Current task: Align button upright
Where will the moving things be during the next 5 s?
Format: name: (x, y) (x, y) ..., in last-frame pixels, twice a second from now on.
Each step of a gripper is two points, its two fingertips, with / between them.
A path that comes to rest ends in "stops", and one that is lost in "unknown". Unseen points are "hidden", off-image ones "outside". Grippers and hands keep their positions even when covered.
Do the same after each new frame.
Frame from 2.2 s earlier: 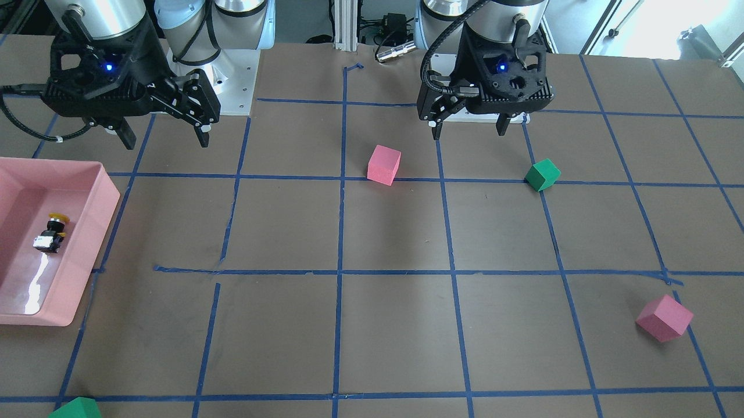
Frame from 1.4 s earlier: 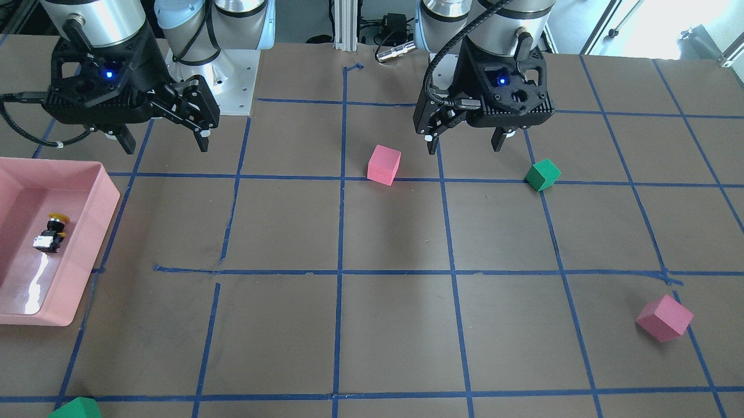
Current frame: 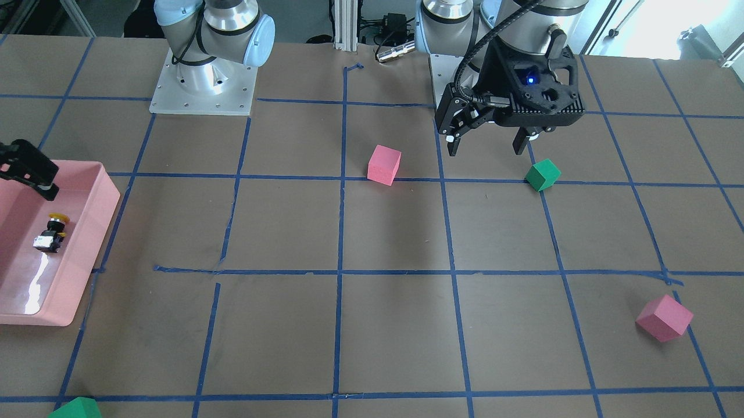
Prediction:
robot's right gripper: (53, 194)/outside outside outside outside outside (29, 244)/outside (44, 246)/outside (52, 247)/(8, 245) (59, 244)/(15, 242) stops

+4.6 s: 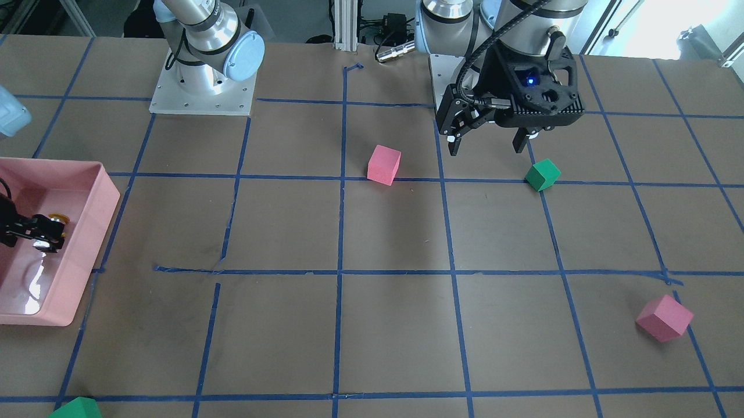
yellow-capped black push button: (51, 233) (51, 233) (51, 233) (51, 233) (50, 232) (47, 231) (45, 230) (25, 232) (4, 220) (111, 232) (240, 248)
robot's left gripper: (512, 147)/(453, 150) (513, 146)/(454, 149) (512, 147)/(453, 149) (508, 149)/(450, 150) (505, 158)/(448, 160) (508, 155)/(450, 157) (499, 156)/(442, 157) (501, 151)/(444, 152) (505, 148)/(447, 149) stops
robot's right gripper: (61, 245)/(18, 243) (62, 245)/(19, 244) (66, 243)/(23, 242) (69, 242)/(27, 240) (67, 242)/(30, 240) (63, 240)/(31, 240) (54, 238)/(35, 237) (35, 241)/(15, 240) outside (66, 241)/(39, 243) (240, 248)/(217, 248)

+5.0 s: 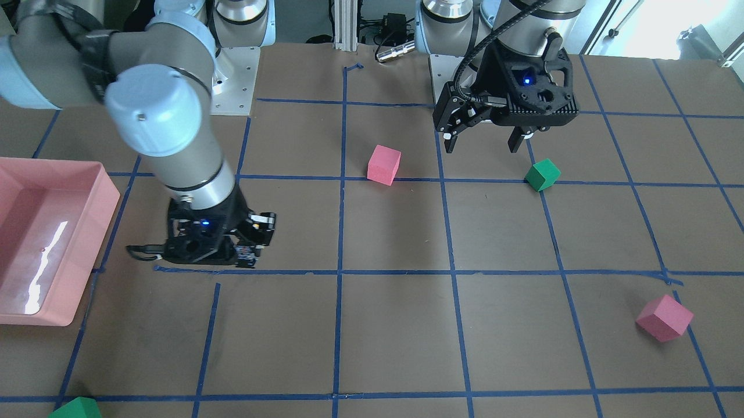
yellow-capped black push button: (248, 248) hidden hidden hidden hidden (345, 266) stops
robot's left gripper: (507, 146)/(449, 147) (507, 147)/(449, 148) (506, 148)/(448, 149) (506, 149)/(448, 150) (506, 150)/(448, 151) (505, 150)/(448, 151) (505, 153)/(447, 154) (490, 181)/(434, 181) (439, 213)/(387, 212) (407, 230)/(362, 229) (383, 251)/(340, 248)
robot's right gripper: (248, 248)/(225, 248) (340, 259)/(320, 259) (359, 272)/(340, 273) (357, 272)/(339, 273) (357, 269)/(339, 270) (362, 259)/(329, 262) (341, 254)/(293, 260) (211, 195)/(155, 196) (180, 129)/(117, 130) (175, 123)/(110, 125) (179, 120)/(114, 123)

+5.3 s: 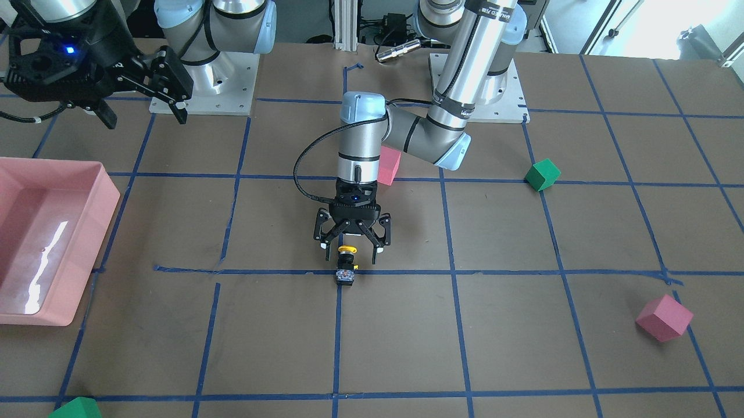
yellow-capped black push button: (345, 266) (344, 265) (342, 264) (342, 264) (342, 264) (339, 266) (338, 270) (333, 266) (326, 258) (327, 252) (334, 249)
robot's left gripper: (371, 261)/(329, 258) (365, 263)/(326, 260) (355, 265)/(332, 263) (356, 262)/(333, 260) (359, 261)/(329, 258) (349, 262)/(334, 260) (347, 271)/(331, 270) (345, 254)/(328, 257) (331, 245)/(319, 255) (327, 247)/(317, 259) (336, 237)/(329, 251)

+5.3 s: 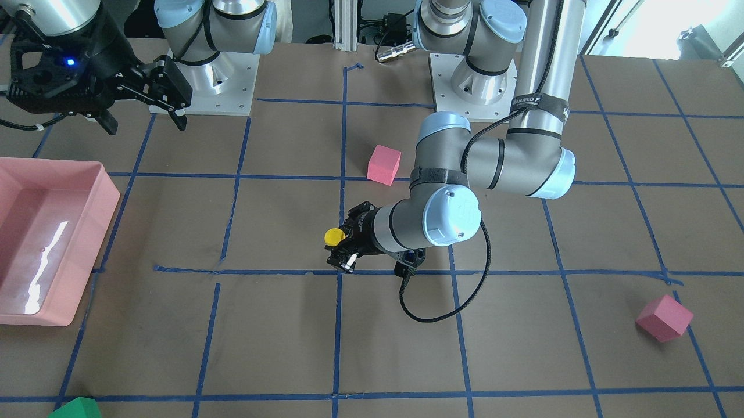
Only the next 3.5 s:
yellow-capped black push button: (338, 247) (342, 256) (342, 261) stops
robot's left gripper: (334, 234)/(328, 248) (338, 245)/(332, 259) (338, 250)/(333, 264) (343, 243)/(332, 272) (356, 240)/(339, 278) (390, 201)/(362, 231) (473, 142)/(419, 150) (523, 136)/(464, 138)

